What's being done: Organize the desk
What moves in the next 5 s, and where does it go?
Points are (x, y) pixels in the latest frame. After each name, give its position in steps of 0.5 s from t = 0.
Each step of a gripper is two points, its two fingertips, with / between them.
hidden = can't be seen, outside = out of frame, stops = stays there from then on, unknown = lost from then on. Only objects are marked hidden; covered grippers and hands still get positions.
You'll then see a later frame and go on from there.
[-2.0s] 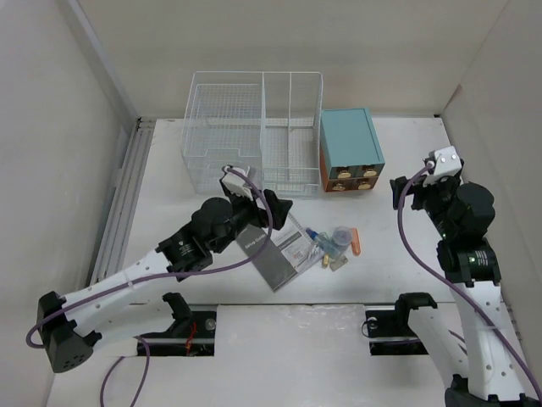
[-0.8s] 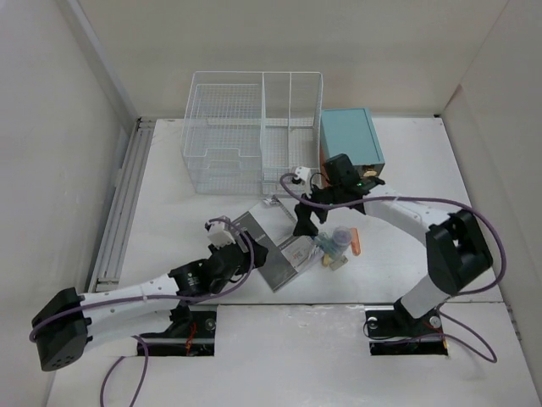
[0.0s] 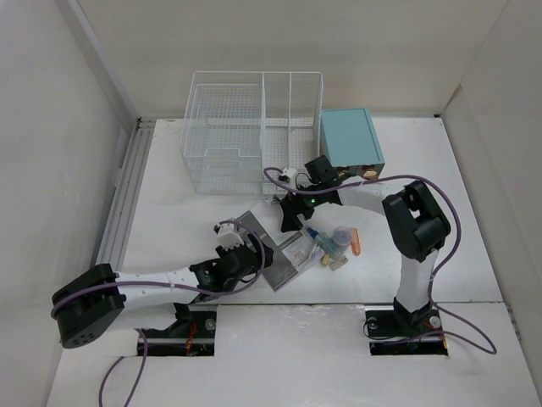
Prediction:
grey and white booklet: (277, 243) (278, 242) (281, 248) (287, 251) (289, 247) (289, 233) (298, 168) (297, 119) (268, 104) (274, 108) (277, 119)
clear spray bottle with blue cap: (324, 243) (324, 242) (324, 243) hidden hidden hidden (304, 251) stops
robot's left gripper: (249, 257)/(271, 250) (251, 255)/(273, 248) (242, 262)/(265, 252) (252, 259)/(272, 253) (269, 247)/(271, 246) (274, 236)/(277, 237) (294, 161)/(298, 162) (298, 110)/(302, 111) (260, 83)/(265, 83) (271, 96)/(275, 96) (274, 109)/(278, 110)
robot's right gripper: (282, 230)/(290, 216) (288, 221)/(288, 221) (292, 228)/(292, 227) (295, 227)/(295, 226) (297, 228)/(296, 227) (312, 223)/(303, 203) (349, 176)/(369, 148) (355, 177)/(379, 156) stops

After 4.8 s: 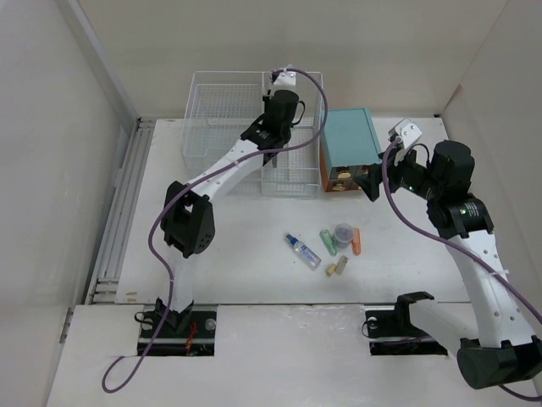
grey and white booklet: (277, 120) (276, 119) (274, 129) hidden (269, 131) stops
clear drawer with gold handle: (340, 153) (340, 153) (340, 153) (340, 153) (340, 153) (340, 153) (340, 153) (340, 153) (342, 163) (345, 176) (346, 183)
robot's left gripper: (275, 109)/(278, 109) (274, 109)/(278, 109) (269, 119)/(282, 119) (268, 89)/(275, 88) (232, 124)/(264, 119) (218, 180)/(249, 180) (221, 181)/(251, 182) (253, 209)/(277, 211) (271, 239)/(295, 238) (285, 246)/(309, 241) (289, 248)/(313, 241)
robot's right gripper: (354, 175)/(378, 155) (353, 176)/(377, 155) (351, 179)/(374, 158) (356, 174)/(369, 162) (345, 189)/(354, 183) (334, 193)/(348, 189) (333, 179)/(348, 179) (335, 177)/(344, 177) (337, 187)/(347, 186) (340, 201)/(349, 200) (339, 212)/(351, 209)

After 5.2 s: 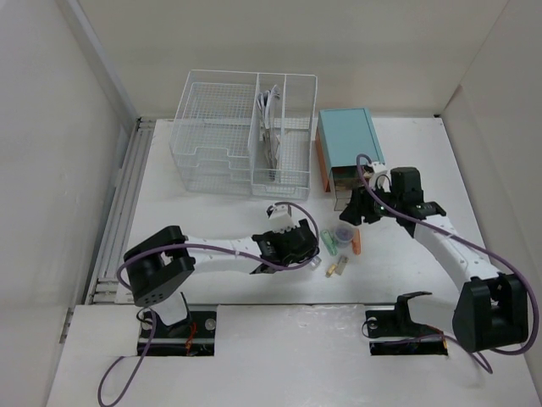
clear spray bottle with blue cap: (304, 251) (304, 251) (305, 250) (309, 248) (310, 248) (311, 243) (328, 197) (340, 182) (342, 190) (343, 197) (343, 197)
clear drawer with gold handle: (346, 186) (348, 194) stops
robot's left gripper: (290, 252)/(314, 245) (294, 255)/(318, 246) (294, 251)/(318, 241) (296, 244)/(316, 235) (304, 239)/(312, 236) (302, 237)/(310, 235) (319, 181)/(328, 179) (335, 169)/(344, 168) (336, 169)/(352, 169) (337, 163)/(340, 163) (345, 217)/(347, 218)
robot's right gripper: (339, 216)/(352, 212) (343, 225)/(355, 218) (346, 218)/(355, 208) (348, 217)/(359, 206) (353, 216)/(364, 203) (362, 209)/(377, 196) (387, 192)/(404, 186) (392, 191)/(409, 185) (391, 190)/(408, 184) (397, 188)/(407, 185) (385, 180)/(395, 178)

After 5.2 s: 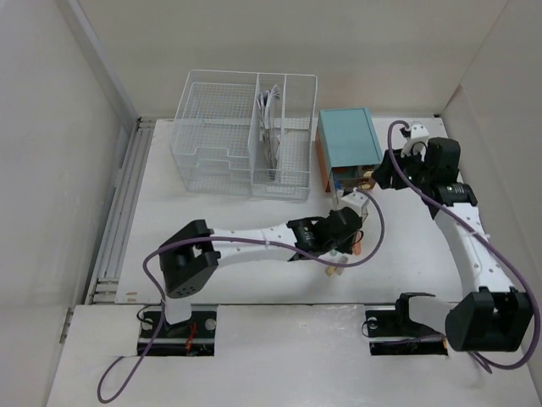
clear drawer with gold handle: (349, 197) (349, 195) (349, 189) (346, 181) (343, 170) (341, 159) (340, 154) (340, 153) (340, 153) hidden (340, 153)
clear drawer with gold handle: (363, 151) (363, 151) (363, 151) (363, 151) (363, 151) (364, 155) (367, 163) (370, 173) (371, 178) stops
robot's left gripper: (349, 237)/(354, 239) (346, 231)/(353, 234) (340, 224)/(348, 227) (336, 213)/(344, 216) (335, 196)/(343, 198) (332, 184)/(340, 185) (329, 181)/(338, 182) (329, 180)/(337, 180) (323, 182)/(337, 183) (326, 186)/(347, 190) (320, 222)/(345, 237)
robot's right gripper: (373, 174)/(386, 171) (365, 182)/(375, 182) (363, 179)/(373, 181) (363, 175)/(373, 179) (363, 171)/(372, 176) (365, 175)/(372, 179) (367, 190)/(375, 193) (369, 200)/(377, 203) (364, 212)/(377, 215) (365, 211)/(376, 211) (379, 176)/(393, 168)

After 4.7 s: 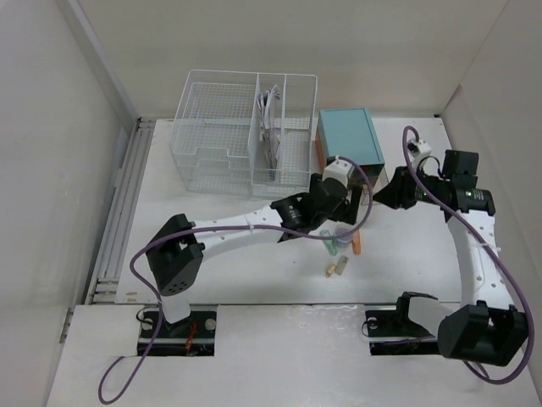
small round clear jar: (342, 236) (342, 236) hidden hidden hidden hidden hidden hidden (373, 182) stops
robot's left gripper: (330, 199)/(356, 208) (319, 228)/(343, 244) (334, 225)/(356, 242) (339, 229)/(353, 240) (336, 210)/(352, 220) (351, 156)/(371, 164) (368, 169)/(385, 178) (369, 167)/(385, 175) (359, 161)/(385, 172) (353, 167)/(356, 168) (332, 206)/(345, 207)
robot's right gripper: (373, 196)/(378, 194) (380, 173)/(395, 164) (379, 175)/(395, 166) (379, 175)/(396, 165) (391, 169)/(412, 161) (413, 160)/(436, 157) (415, 159)/(438, 157) (412, 160)/(435, 157) (411, 160)/(433, 157) (411, 168)/(411, 168) (378, 195)/(378, 195)

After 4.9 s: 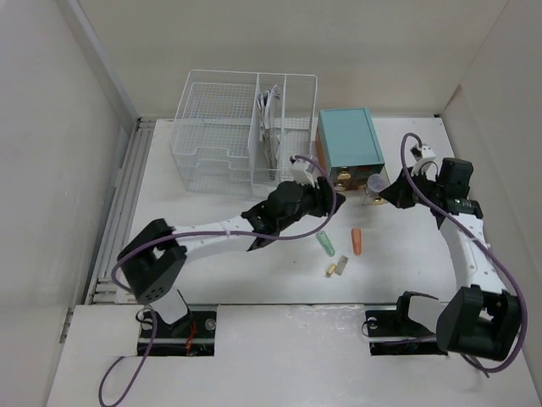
small round clear jar: (375, 185) (374, 183) (373, 178) (371, 172) (371, 171) (370, 170) (369, 169) hidden hidden hidden hidden
clear drawer with gold handle: (372, 179) (371, 176) (370, 170) (368, 164) (367, 162) (367, 160) (366, 157) (364, 152) stops
robot's left gripper: (332, 194)/(344, 196) (335, 206)/(349, 205) (336, 195)/(350, 191) (338, 191)/(352, 186) (333, 207)/(348, 202) (331, 203)/(346, 195) (331, 196)/(344, 187) (332, 194)/(342, 185) (337, 191)/(342, 186) stops
robot's right gripper: (380, 192)/(380, 192) (377, 202)/(377, 202) (377, 196)/(377, 196) (373, 191)/(373, 191) (372, 188)/(372, 188) (373, 186)/(373, 186) (372, 183)/(372, 183) (374, 174)/(374, 174) stops

